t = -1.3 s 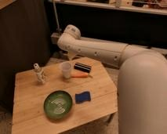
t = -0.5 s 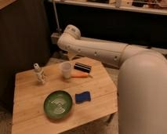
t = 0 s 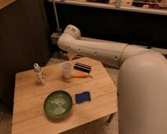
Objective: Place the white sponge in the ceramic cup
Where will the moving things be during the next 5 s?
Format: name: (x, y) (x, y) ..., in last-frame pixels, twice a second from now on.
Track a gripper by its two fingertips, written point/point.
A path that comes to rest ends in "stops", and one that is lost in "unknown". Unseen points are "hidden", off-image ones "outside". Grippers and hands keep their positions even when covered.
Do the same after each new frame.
robot's right gripper: (85, 51)/(70, 59) (85, 51)/(70, 59) (87, 51)/(72, 61) (97, 58)/(83, 68) (95, 66)/(83, 79) (90, 68)/(80, 82) (88, 64)/(85, 84) (87, 63)/(87, 83) (79, 70)/(83, 89) (76, 78)/(78, 96) (77, 83)/(79, 100)

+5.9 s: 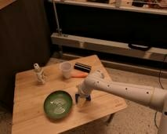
blue and white sponge: (83, 97) (83, 97) (83, 98) (84, 97) (86, 86) (86, 66) (78, 48) (70, 44) (66, 49) (64, 55) (63, 59)
robot's right gripper: (77, 89)/(79, 106) (78, 90)/(79, 106) (78, 94)/(78, 104) (79, 97)/(79, 98) (83, 86)/(83, 87) (84, 66)/(84, 68) (72, 48)/(72, 49) (65, 48)/(65, 49) (63, 55)/(63, 55) (60, 60)/(60, 60) (60, 64)/(60, 65)

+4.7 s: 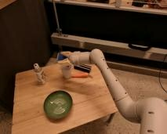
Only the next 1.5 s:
blue and white sponge: (63, 57) (63, 61) (63, 63) (62, 64)
robot's right gripper: (60, 62)/(60, 62) (60, 64)/(59, 67) (61, 61)/(58, 73) (63, 59)/(58, 74)

